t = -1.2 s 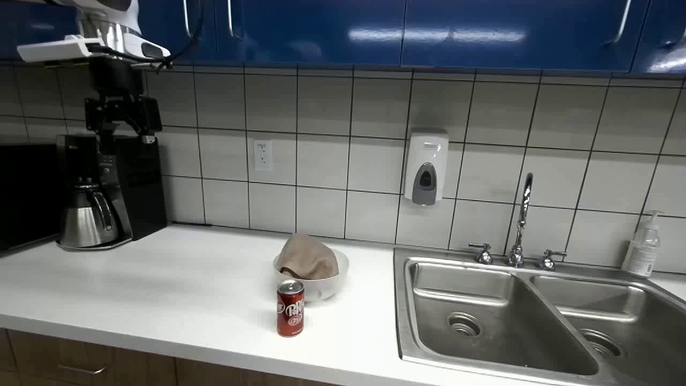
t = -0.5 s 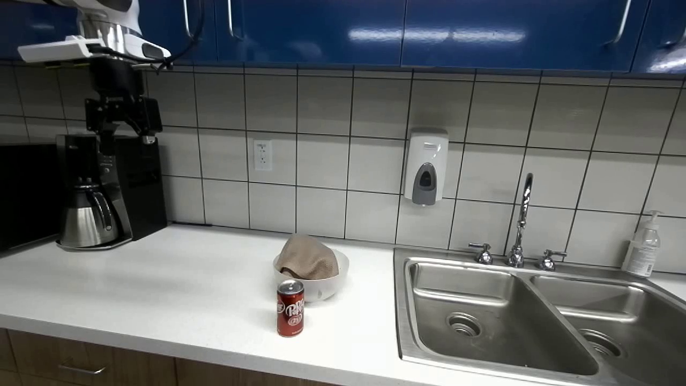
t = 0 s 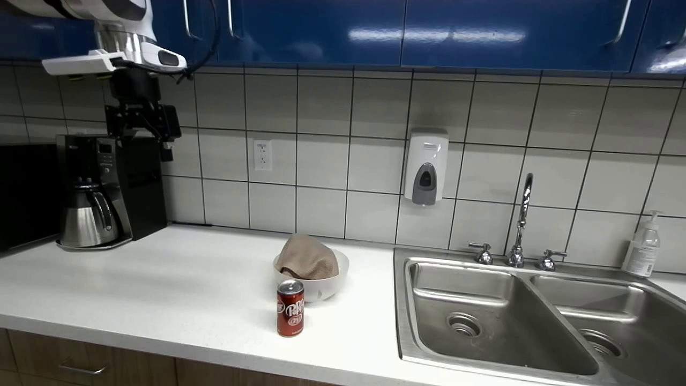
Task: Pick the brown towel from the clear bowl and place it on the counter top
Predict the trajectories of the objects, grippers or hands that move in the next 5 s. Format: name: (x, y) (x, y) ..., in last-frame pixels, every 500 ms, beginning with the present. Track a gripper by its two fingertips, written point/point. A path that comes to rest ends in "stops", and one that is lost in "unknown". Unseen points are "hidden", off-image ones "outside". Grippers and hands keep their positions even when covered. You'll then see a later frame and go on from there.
gripper: (166, 161)/(132, 160) (206, 173)/(170, 169) (244, 185)/(206, 181) (275, 200)/(238, 197) (297, 222)/(262, 220) (313, 238)/(279, 236) (323, 248)/(292, 246) (325, 258)/(295, 256) (319, 271)/(289, 267) (317, 276)/(292, 273) (310, 272)/(302, 271)

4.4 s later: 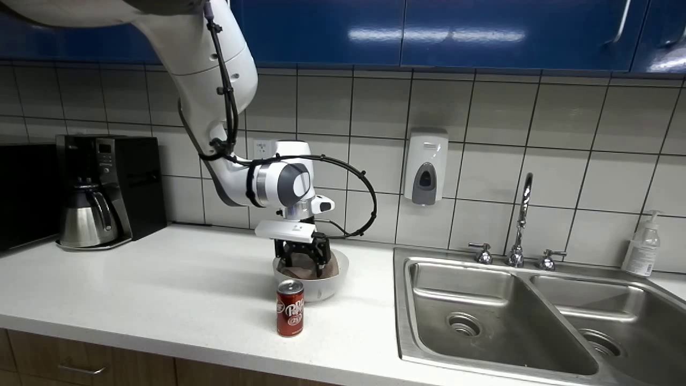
brown towel: (309, 266) (309, 265) (309, 263) (305, 245) (292, 220) (255, 210) (217, 230) (198, 270) (187, 290) (182, 294) (179, 295)
gripper: (319, 276)/(290, 272) (311, 274)/(300, 272) (307, 262)/(305, 262) (300, 232)/(298, 232) (288, 204)/(285, 204) (252, 190)/(250, 190) (211, 214)/(208, 214) (194, 252)/(192, 252) (185, 282)/(182, 282) (199, 280)/(173, 279) (185, 272)/(140, 267)

